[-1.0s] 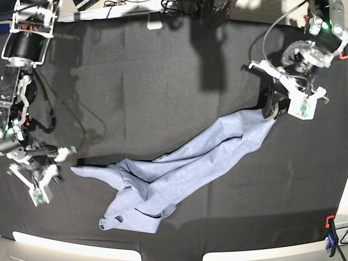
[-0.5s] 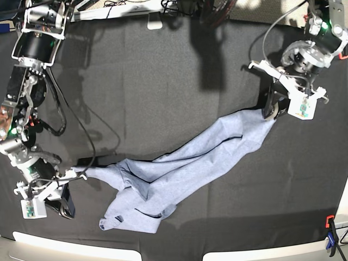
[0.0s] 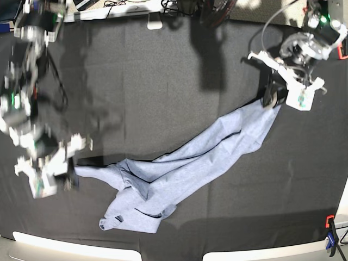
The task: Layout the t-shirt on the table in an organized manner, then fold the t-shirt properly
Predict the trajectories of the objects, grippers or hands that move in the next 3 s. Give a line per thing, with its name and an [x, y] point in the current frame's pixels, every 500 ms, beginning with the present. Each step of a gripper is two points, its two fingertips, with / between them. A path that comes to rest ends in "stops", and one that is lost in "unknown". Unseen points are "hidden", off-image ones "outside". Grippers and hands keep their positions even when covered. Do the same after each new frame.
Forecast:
light blue t-shirt: [179, 170] [183, 165] [189, 161] stops
robot's left gripper: [270, 109]/[270, 109] [284, 95]/[271, 90] [279, 76]/[279, 76] [287, 32]/[287, 32] outside outside outside
robot's right gripper: [78, 187]/[78, 187] [56, 160]/[56, 160] [64, 133]/[64, 133] [72, 78]/[72, 78] [86, 19]/[86, 19] outside outside

